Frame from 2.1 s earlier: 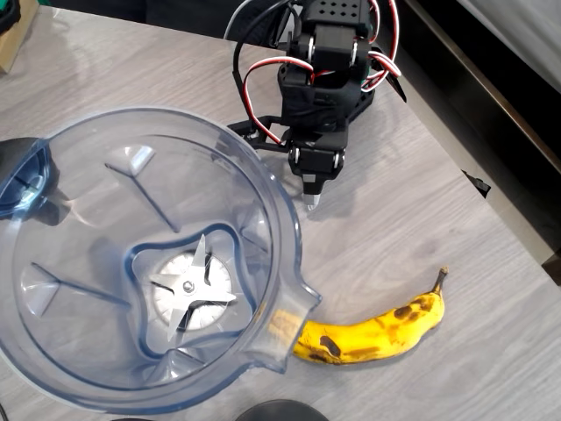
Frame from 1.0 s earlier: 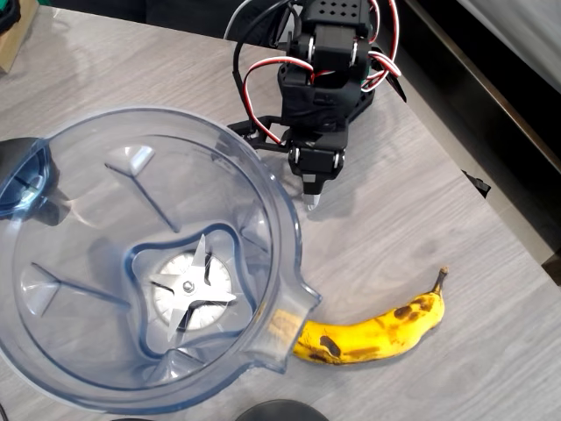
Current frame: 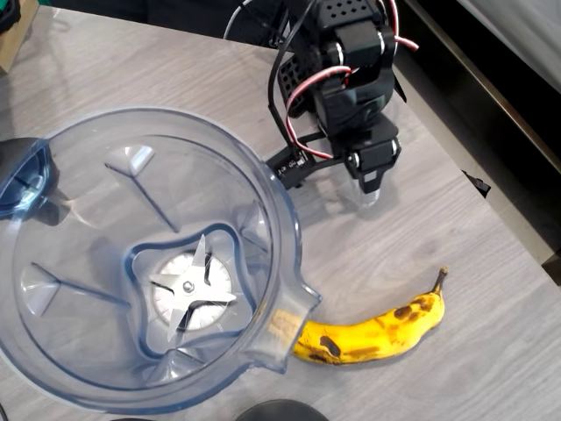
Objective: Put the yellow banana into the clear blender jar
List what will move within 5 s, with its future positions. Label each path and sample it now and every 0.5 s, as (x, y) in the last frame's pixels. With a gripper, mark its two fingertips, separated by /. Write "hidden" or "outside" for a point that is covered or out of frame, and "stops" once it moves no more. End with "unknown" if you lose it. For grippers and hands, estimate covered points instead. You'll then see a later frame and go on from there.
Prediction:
yellow banana with brown spots: (362, 338) (362, 338) (362, 338) (362, 338) (362, 338) (362, 338) (362, 338) (362, 337) (362, 336) (369, 333) (404, 333)
gripper: (359, 202)/(359, 202) (400, 224)/(400, 224) (414, 265)/(414, 265) (404, 317)/(405, 319) (398, 321)/(411, 352) (396, 305)/(410, 340) (393, 313)/(409, 354) (392, 311)/(408, 353) (393, 312)/(403, 336) (401, 309)/(411, 333) (457, 299)/(474, 322)

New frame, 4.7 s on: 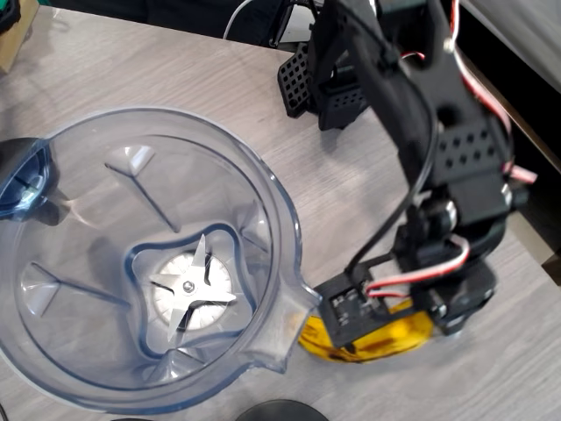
yellow banana with brown spots: (378, 332) (421, 333) (489, 288) (490, 210) (378, 91) (299, 128) (234, 206) (169, 283) (146, 312) stops
gripper: (419, 308)/(432, 332) (478, 291)/(499, 312) (550, 233)/outside outside (511, 88)/(537, 41) (239, 165)/(226, 137) (171, 299)/(147, 305) (174, 312)/(147, 325) (176, 309)/(120, 338) (195, 251)/(134, 261) (332, 187)/(331, 189)

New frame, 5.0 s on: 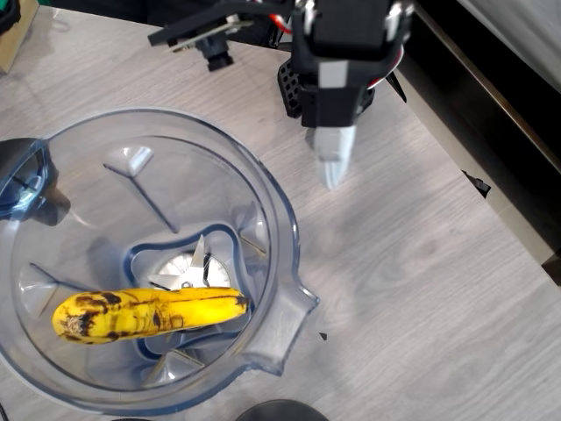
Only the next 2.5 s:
gripper: (332, 187)/(331, 189) (330, 189)/(330, 189) (325, 214)/(325, 214) (322, 219)/(322, 219) (317, 207)/(317, 207) (317, 203)/(317, 203)

